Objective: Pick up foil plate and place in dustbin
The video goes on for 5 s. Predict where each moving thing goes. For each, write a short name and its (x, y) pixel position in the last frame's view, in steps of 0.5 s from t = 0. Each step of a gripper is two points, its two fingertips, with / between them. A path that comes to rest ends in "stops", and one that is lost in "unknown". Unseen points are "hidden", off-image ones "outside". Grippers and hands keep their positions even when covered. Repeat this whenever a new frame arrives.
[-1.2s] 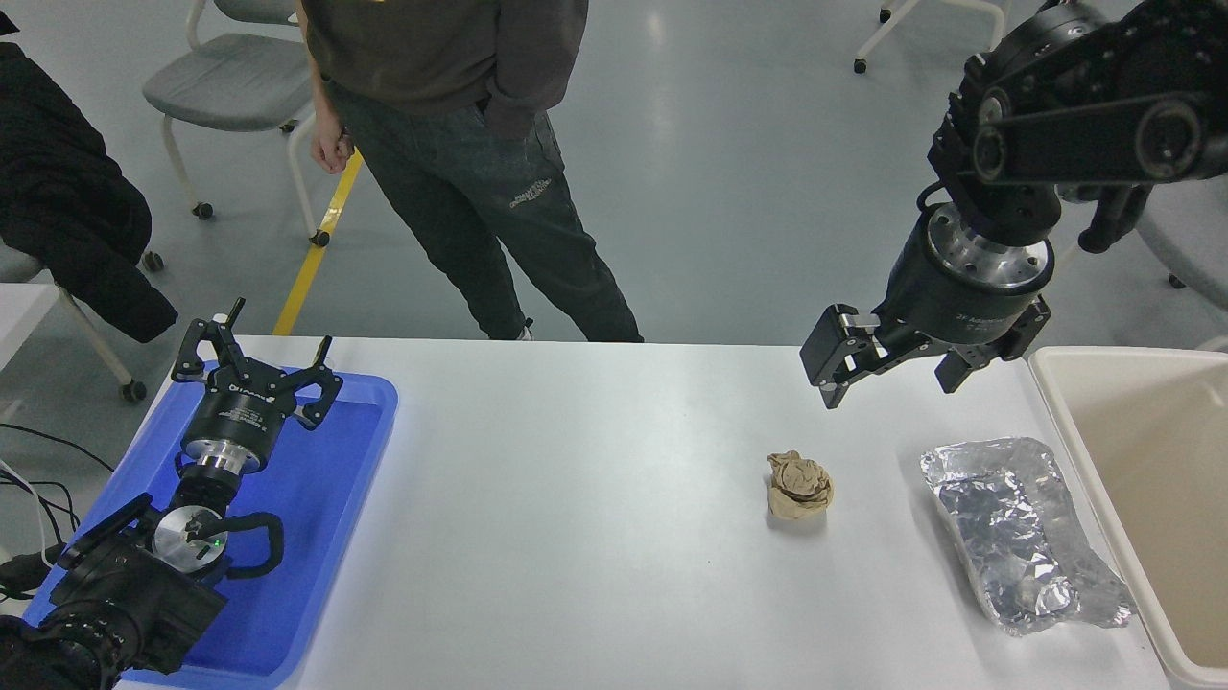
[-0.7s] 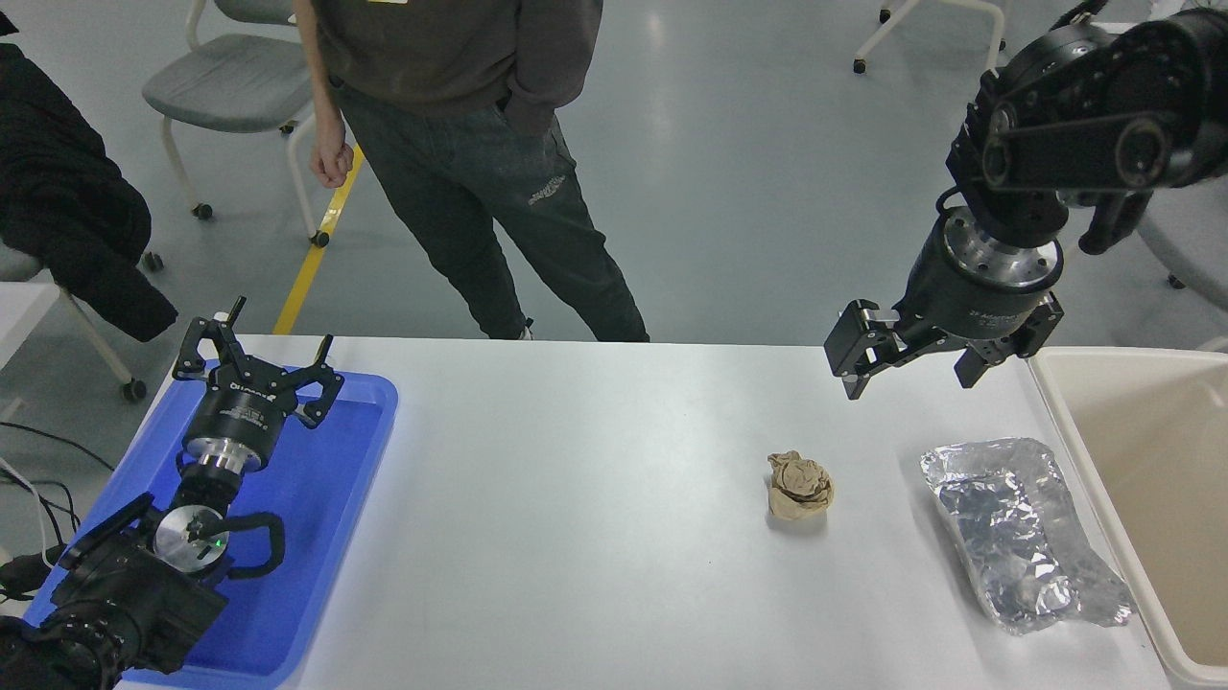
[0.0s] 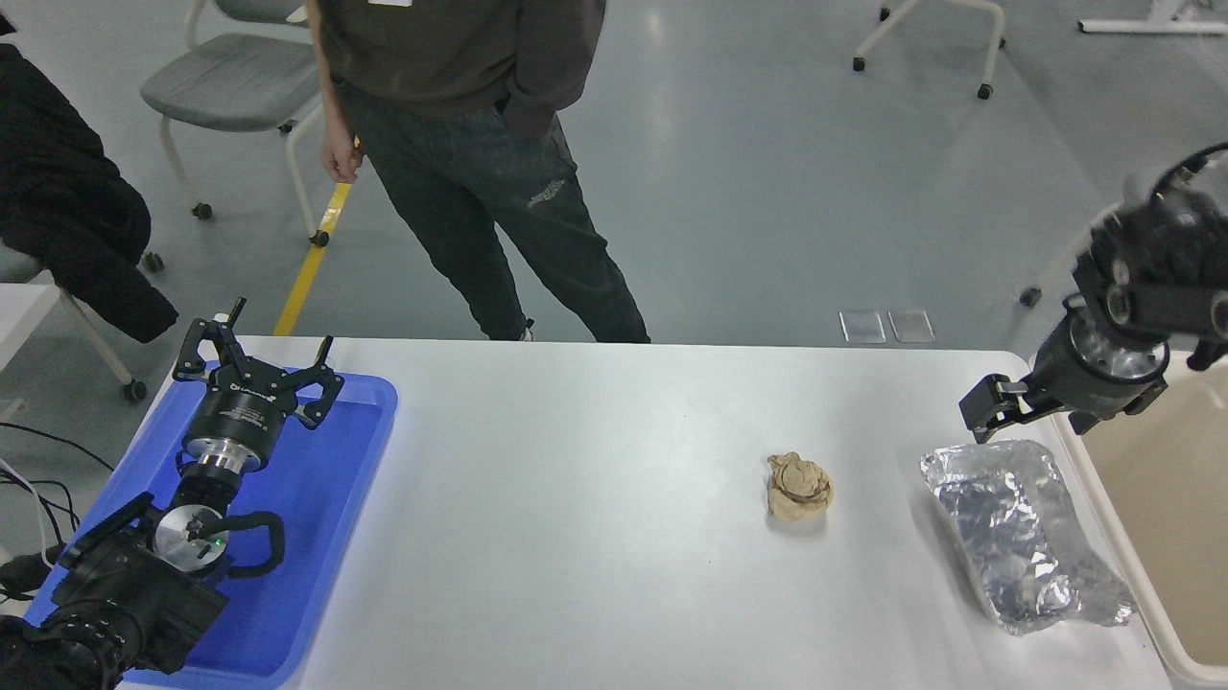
crumpled silver foil plate: (1015, 533) (1015, 533) (1020, 529) (1028, 510) (1040, 462) (1057, 316) (1149, 272) hidden (1220, 393) (1194, 478) hidden
robot's right gripper: (1004, 447)/(1094, 439) (1064, 551)/(1154, 548) (1066, 543)/(1079, 543) (1072, 533)/(1072, 533) (1100, 458)/(1100, 458) (1129, 320)/(1129, 320) outside outside outside outside (1215, 441)/outside

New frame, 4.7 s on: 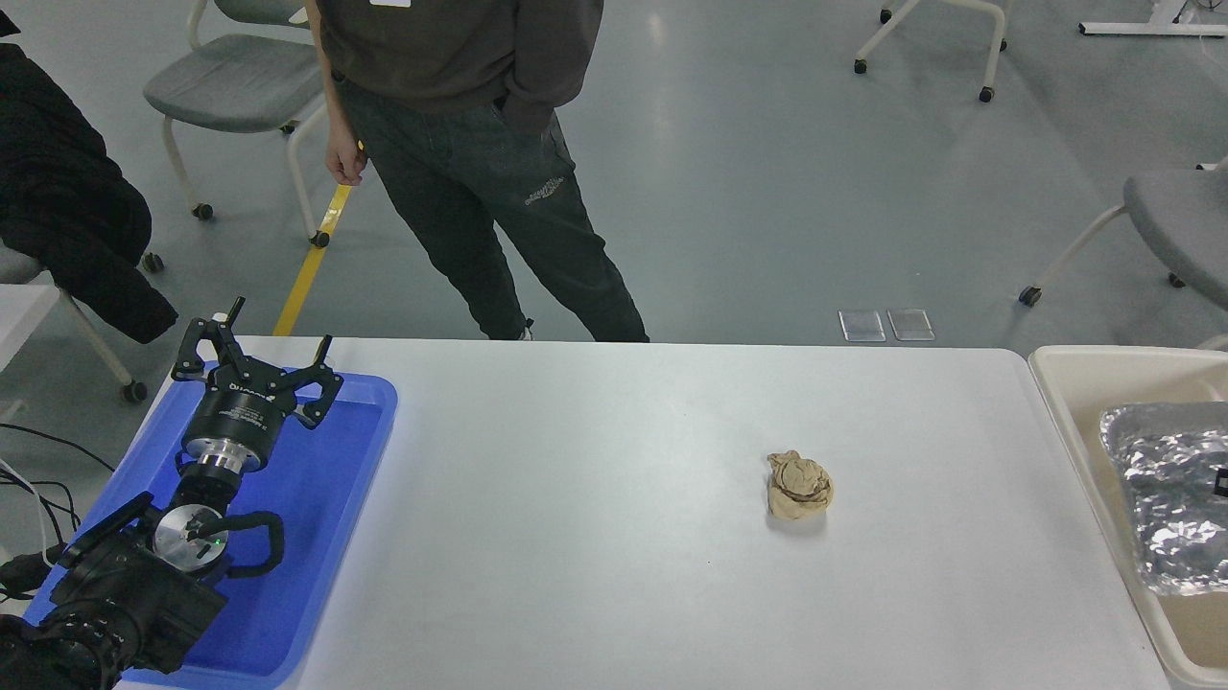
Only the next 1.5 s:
robot's right gripper: outside (1189, 400)/outside (1001, 379)/(1097, 372) (894, 397)/(995, 396)

